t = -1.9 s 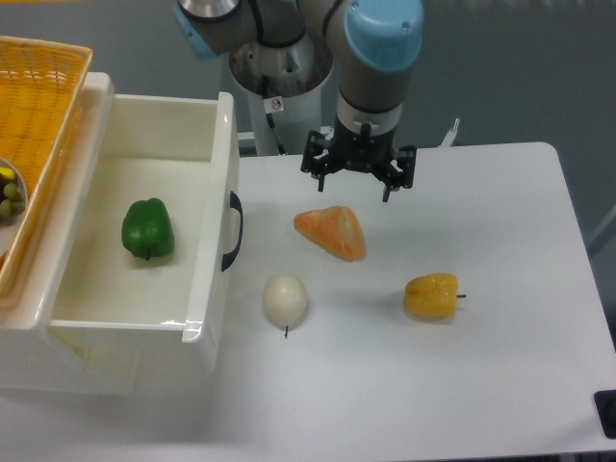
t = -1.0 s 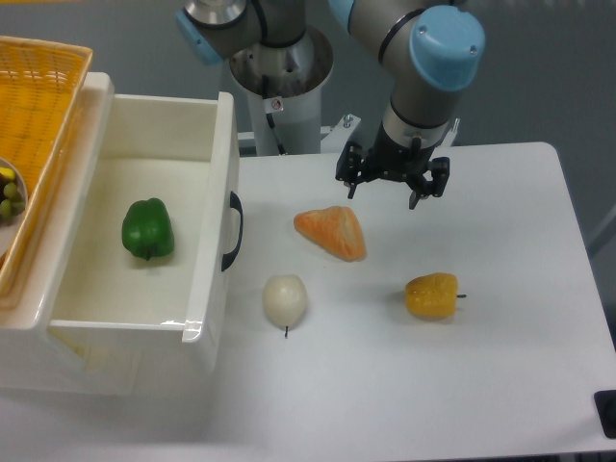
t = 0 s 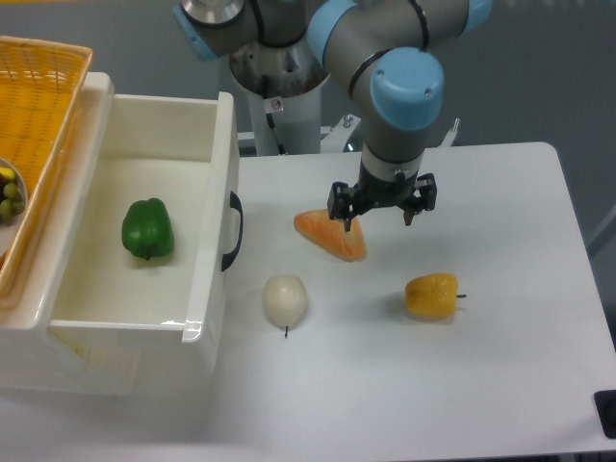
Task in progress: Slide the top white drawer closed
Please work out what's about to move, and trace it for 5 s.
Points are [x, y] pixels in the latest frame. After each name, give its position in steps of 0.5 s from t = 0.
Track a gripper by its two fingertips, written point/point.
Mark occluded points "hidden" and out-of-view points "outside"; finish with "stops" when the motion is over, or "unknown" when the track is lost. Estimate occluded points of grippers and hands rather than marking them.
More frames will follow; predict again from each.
white drawer with black handle: [147, 227] [147, 227] [147, 227] [147, 227] [147, 227] [147, 227] [147, 227] [143, 226] [136, 227] [128, 229] [119, 229]
green bell pepper: [147, 229] [147, 229] [147, 229] [147, 229] [147, 229] [147, 229] [147, 229] [143, 228] [136, 228] [126, 229] [116, 229]
gripper: [402, 221]/[347, 226] [363, 242]/[310, 247] [338, 254]/[285, 255] [329, 256]/[277, 256] [325, 257]/[273, 256] [315, 260]/[263, 258] [311, 260]/[259, 258] [304, 259]/[252, 256] [297, 259]/[245, 255] [285, 260]/[233, 255] [277, 257]/[224, 251]

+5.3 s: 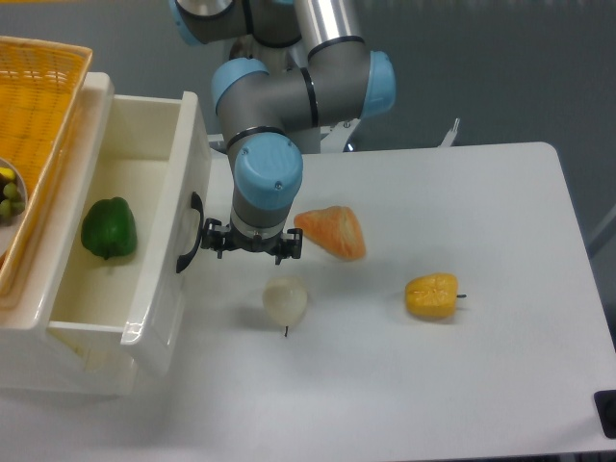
white drawer with black handle: [113, 227] [101, 226] [86, 224] [74, 223] [65, 222] [60, 221] [58, 221] stops
green bell pepper: [109, 228] [97, 227] [81, 226] [69, 226] [62, 225] hidden hidden hidden hidden hidden hidden
gripper: [272, 257]/[219, 251] [261, 258]/[208, 250] [241, 258]/[187, 248] [228, 257]/[175, 246] [223, 257]/[170, 245] [216, 256]/[163, 244] stops

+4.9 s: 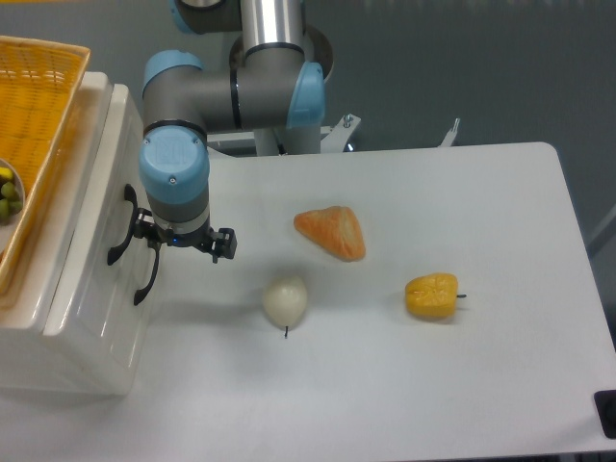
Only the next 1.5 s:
gripper: [212, 254]/[159, 242] [209, 254]/[157, 241] [248, 262]/[196, 247] [336, 262]/[284, 246]

